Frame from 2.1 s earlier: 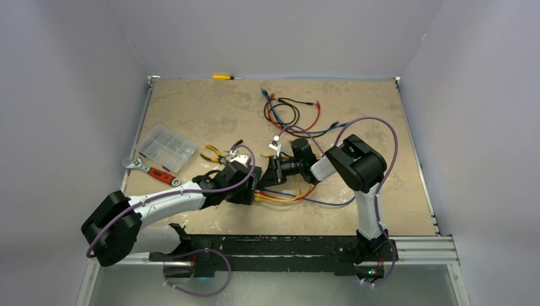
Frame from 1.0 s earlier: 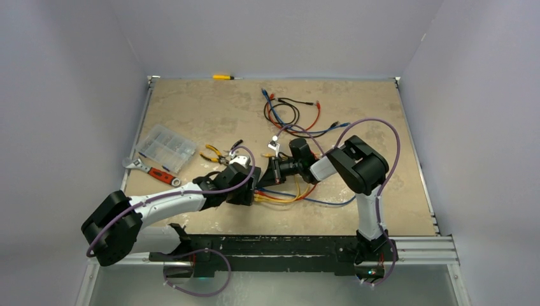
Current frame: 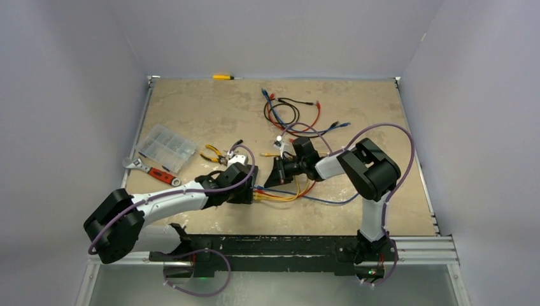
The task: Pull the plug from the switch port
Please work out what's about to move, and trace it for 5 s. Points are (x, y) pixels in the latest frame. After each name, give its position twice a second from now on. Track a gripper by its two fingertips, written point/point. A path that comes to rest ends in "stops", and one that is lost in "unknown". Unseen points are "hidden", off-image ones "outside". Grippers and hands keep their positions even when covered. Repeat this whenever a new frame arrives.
robot's right gripper: (264, 186)/(264, 186) (258, 184)/(263, 183) (254, 185)/(256, 185) (255, 185)/(255, 185) (257, 186)/(257, 185) (260, 186)/(261, 186) (268, 190)/(269, 190) (266, 174)/(266, 174) (261, 155)/(269, 153) (269, 168)/(280, 163) (263, 170)/(271, 166)

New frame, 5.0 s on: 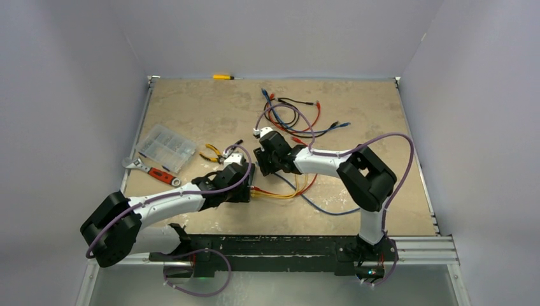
blue ethernet cable: (310, 196) (310, 195) (306, 193) (290, 177) (274, 162) (262, 149) (263, 146) (276, 133) (291, 117) (306, 101) (308, 97)
robot's right gripper: (262, 170)/(271, 165) (265, 165)/(265, 165) (258, 159)/(258, 159) (248, 135)/(248, 135) (246, 115)/(246, 115) (249, 107)/(249, 107) (256, 100)/(256, 100) (282, 87)/(282, 87) (304, 67)/(304, 67) (312, 51)/(313, 51) (321, 40)/(321, 40)

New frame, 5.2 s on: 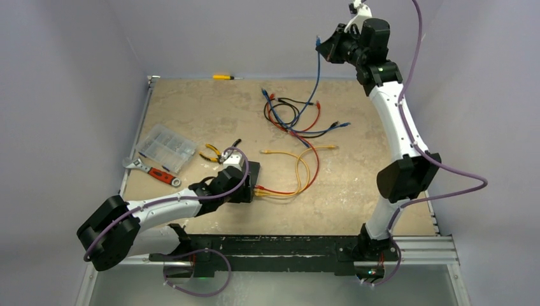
blue ethernet cable: (309, 96) (315, 85) (321, 93) (323, 113) (315, 117) (303, 123) (298, 125) stops
robot's right gripper: (320, 47)/(320, 47) (326, 33)/(326, 33) (335, 32)/(335, 32) (317, 62)/(317, 62) (302, 65)/(302, 65) (292, 63)/(297, 64) (293, 70)/(307, 74) (274, 116)/(288, 116) (268, 172)/(278, 172) (263, 182)/(268, 182) (257, 190)/(259, 190)

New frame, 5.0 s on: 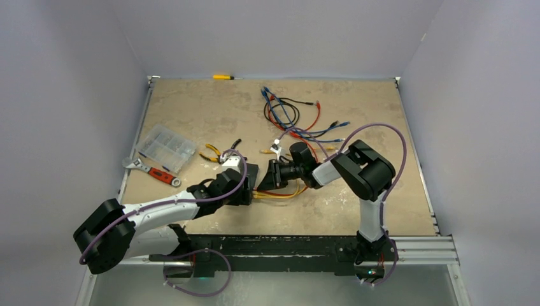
robot's right gripper: (257, 189)/(259, 189) (254, 189)/(256, 189) (254, 189)/(254, 189) (254, 190)/(254, 190) (255, 190)/(255, 190) (256, 190)/(256, 190) (257, 190)/(257, 190) (259, 190)/(259, 190) (262, 190)/(262, 190) (263, 189)/(264, 189) (271, 193)/(271, 192)

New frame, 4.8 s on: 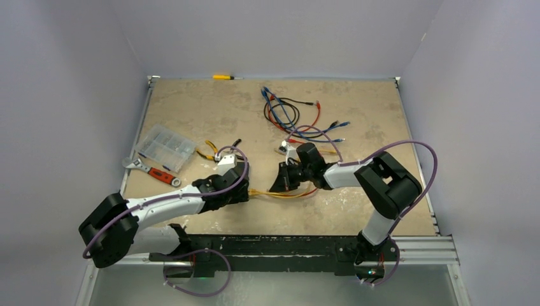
red ethernet cable: (302, 174) (302, 172) (301, 170) (300, 169) (300, 168) (301, 171) (304, 172) (294, 166) (284, 160) (282, 154) (283, 152)
robot's right gripper: (270, 191)/(270, 191) (268, 185)/(268, 185) (262, 173)/(263, 173) (265, 170)/(276, 166) (269, 186)/(278, 181) (270, 182)/(270, 182) (267, 183)/(267, 183) (261, 159)/(261, 159) (258, 147)/(258, 147) (261, 143)/(261, 143) (263, 143)/(263, 143)

